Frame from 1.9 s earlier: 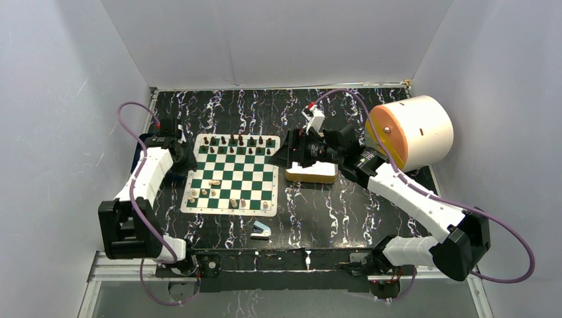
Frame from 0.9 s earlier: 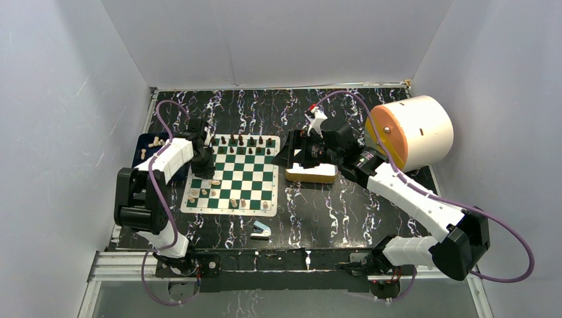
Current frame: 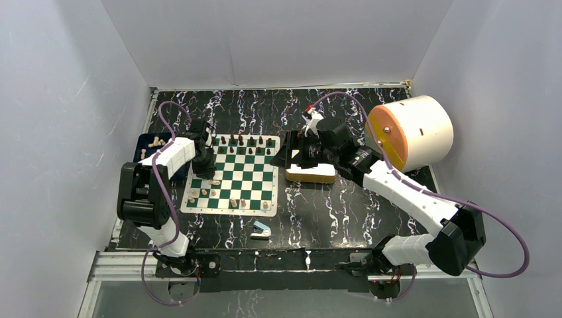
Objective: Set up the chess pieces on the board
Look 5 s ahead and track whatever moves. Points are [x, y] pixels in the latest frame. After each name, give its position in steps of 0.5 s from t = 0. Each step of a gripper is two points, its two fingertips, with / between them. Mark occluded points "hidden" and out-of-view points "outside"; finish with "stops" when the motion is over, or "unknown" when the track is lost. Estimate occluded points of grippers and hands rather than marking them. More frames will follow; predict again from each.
light wooden chess piece: [216, 183] [216, 183] [216, 183] hidden [216, 183] [216, 182] [216, 181] [216, 180] [217, 173] [247, 143] [264, 156]
robot's left gripper: [209, 178]/[212, 178] [210, 178]/[212, 178] [192, 155]/[198, 150] [175, 144]/[184, 135] [178, 149]/[187, 141] [181, 152]/[189, 144] [182, 152]/[189, 144] [183, 152]/[190, 145] [186, 155]/[193, 148] [205, 142]/[211, 139] [249, 150]/[255, 159]
robot's right gripper: [271, 161]/[290, 160] [262, 159]/[280, 156] [235, 166]/[243, 160] [211, 179]/[216, 172] [211, 181]/[215, 174] [215, 183]/[218, 178] [216, 182]/[218, 178] [217, 181]/[217, 179] [219, 174]/[220, 173] [254, 144]/[256, 143] [271, 157]/[273, 156]

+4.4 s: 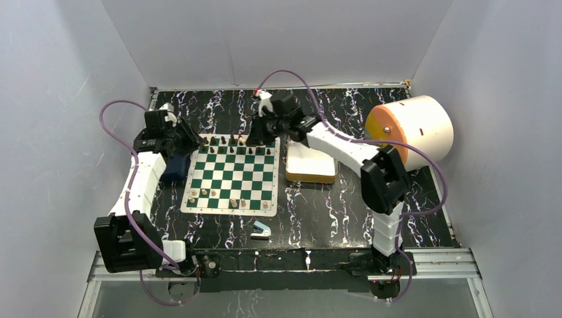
light wooden chess piece: [244, 141] [261, 154] [266, 164] [265, 169] [264, 169] [264, 165] [266, 161] [271, 163] hidden hidden hidden
robot's left gripper: [200, 146]/[206, 141] [246, 148]/[252, 154] [261, 164]/[263, 175] [265, 170]/[265, 181] [264, 172]/[265, 176] [265, 164]/[267, 167] [262, 160]/[268, 168] [227, 155]/[251, 163] [179, 162]/[204, 153] [158, 177]/[181, 161] [156, 178]/[178, 161]
robot's right gripper: [246, 144]/[248, 143] [270, 155]/[272, 155] [270, 167]/[271, 167] [266, 172]/[268, 172] [266, 170]/[267, 170] [266, 158]/[267, 158] [271, 157]/[273, 157] [273, 160]/[275, 159] [260, 184]/[262, 183] [252, 195]/[254, 194] [255, 201]/[257, 200]

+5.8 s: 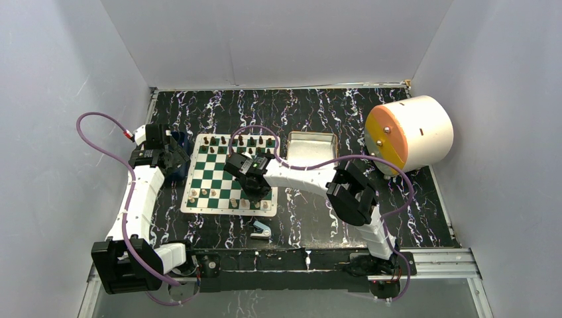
robot's left gripper: [156, 178]/[178, 162] [156, 178]/[178, 162] [159, 178]/[181, 162] [164, 174]/[185, 160] [160, 159]/[176, 151] [154, 145]/[162, 141] [158, 145]/[163, 142] [158, 142]/[163, 140] [158, 136]/[163, 134] [160, 141]/[166, 139] [160, 140]/[165, 139]
robot's right gripper: [256, 202]/[258, 200] [254, 201]/[256, 200] [251, 201]/[256, 198] [244, 196]/[258, 188] [250, 192]/[273, 180] [254, 185]/[276, 171] [253, 179]/[276, 165] [253, 177]/[276, 162] stops

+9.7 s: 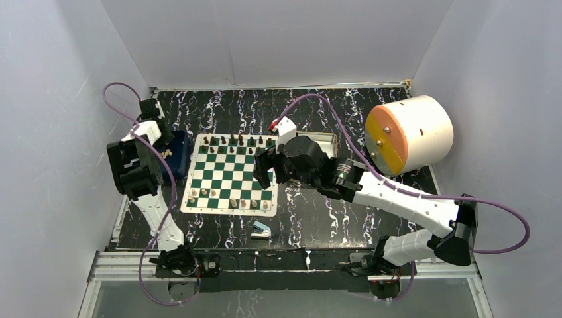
robot's left gripper: [164, 142]/[167, 141] [163, 143]/[165, 142] [162, 135]/[164, 134] [199, 148]/[201, 148] [218, 179]/[220, 178] [220, 187]/[222, 186] [224, 190]/[226, 189] stops
robot's right gripper: [254, 173]/[277, 159] [253, 173]/[276, 160] [256, 174]/[279, 160] [269, 171]/[293, 159] [276, 173]/[301, 161] [278, 173]/[304, 163] stops

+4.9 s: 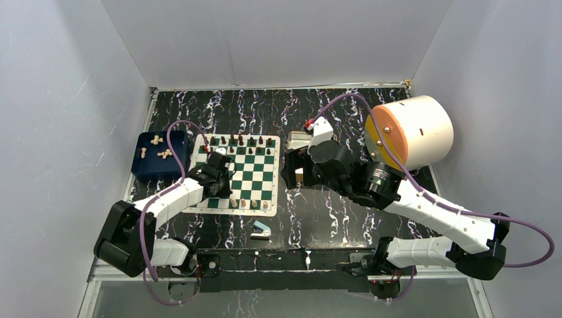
robot's left gripper: [224, 191]/[226, 191] [223, 190]/[228, 190] [223, 188]/[228, 187] [223, 190]/[227, 190] [224, 191]/[226, 190] [223, 190]/[225, 190] [224, 189]/[226, 188] [224, 189]/[226, 188] [224, 189]/[226, 188] [222, 189]/[228, 188] [208, 164]/[225, 162]

